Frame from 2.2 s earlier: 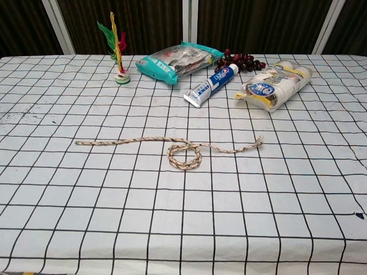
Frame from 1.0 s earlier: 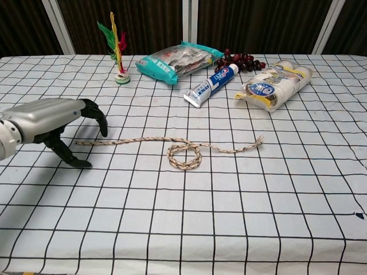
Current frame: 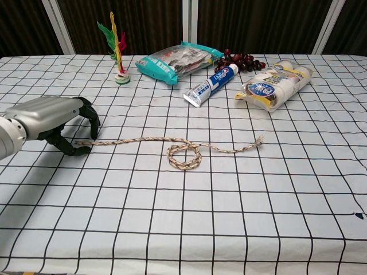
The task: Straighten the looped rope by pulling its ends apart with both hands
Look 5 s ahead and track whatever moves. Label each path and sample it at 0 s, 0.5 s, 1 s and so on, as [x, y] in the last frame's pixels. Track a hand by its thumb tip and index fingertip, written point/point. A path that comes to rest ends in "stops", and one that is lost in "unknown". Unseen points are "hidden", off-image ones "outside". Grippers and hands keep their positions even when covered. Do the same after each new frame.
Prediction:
left robot hand: [89, 150]/[94, 138] [88, 146]/[89, 141] [90, 146]/[91, 140] [89, 144]/[88, 140] [86, 140]/[86, 136] [85, 138]/[84, 134] [84, 136]/[83, 132] [82, 135]/[81, 131] stops
right robot hand: outside outside outside outside [366, 123]/[360, 79] [316, 134]/[296, 93] [269, 147]/[244, 114] [248, 155]/[230, 135] [243, 154]/[234, 143] [242, 153]/[236, 147] [242, 151]/[238, 148]

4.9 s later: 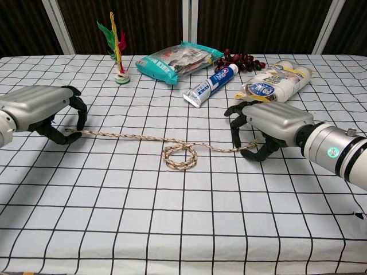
beige braided rope: [170, 147] [170, 147] [170, 147] [170, 147] [170, 147] [169, 147] [169, 147] [169, 147] [171, 146] [177, 143] [191, 138]
left robot hand: [80, 133]/[79, 129] [80, 134]/[79, 130] [80, 135]/[79, 131] [80, 134]/[79, 131] [80, 134]/[79, 130] [79, 135]/[78, 131] [79, 135]/[77, 131] [78, 135]/[77, 131] [66, 127]/[65, 123] [44, 116]/[43, 111] [25, 120]/[23, 116]
right robot hand: [241, 151]/[238, 148] [242, 151]/[240, 147] [243, 151]/[241, 148] [243, 152]/[239, 148] [243, 152]/[239, 148] [242, 152]/[236, 146] [241, 151]/[237, 147] [240, 150]/[239, 146] [254, 144]/[254, 140] [287, 138]/[286, 134] [349, 147]/[350, 142]

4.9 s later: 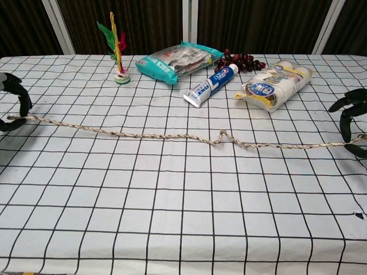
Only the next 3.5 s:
beige braided rope: [190, 137] [195, 143] [198, 147] [199, 144] [201, 147] [202, 150] stops
left robot hand: [25, 120]/[24, 116] [24, 124]/[22, 120] [26, 125]/[25, 121] [28, 129]/[26, 125] [29, 134]/[28, 129] [31, 135]/[30, 131] [32, 134]/[31, 130] [28, 130]/[34, 120]
right robot hand: [346, 146]/[347, 142] [366, 152]/[366, 147] [366, 148]/[366, 143] [366, 151]/[366, 146] [366, 154]/[366, 150] [366, 156]/[366, 151] outside outside

